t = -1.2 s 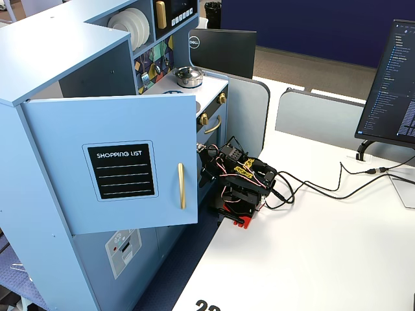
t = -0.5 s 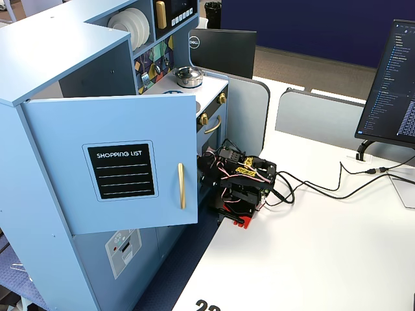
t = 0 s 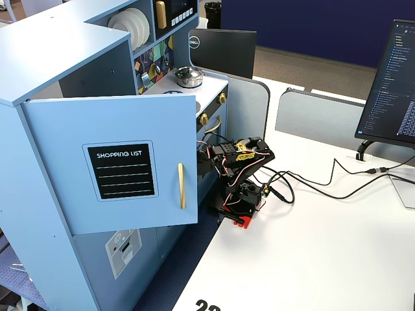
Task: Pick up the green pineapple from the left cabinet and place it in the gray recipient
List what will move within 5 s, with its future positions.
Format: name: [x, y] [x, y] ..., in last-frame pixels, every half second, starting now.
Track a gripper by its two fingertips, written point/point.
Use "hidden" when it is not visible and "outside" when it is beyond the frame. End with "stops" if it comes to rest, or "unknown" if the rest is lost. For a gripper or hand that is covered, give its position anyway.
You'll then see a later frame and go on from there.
black robot gripper: [172, 183]/[168, 173] [157, 177]/[152, 165] [145, 176]/[141, 165] [136, 176]/[133, 169] [146, 173]/[144, 167] [162, 144]/[162, 138] [165, 111]/[169, 106] [165, 107]/[169, 101] [167, 116]/[172, 108] [171, 128]/[176, 120] [182, 154]/[183, 147]

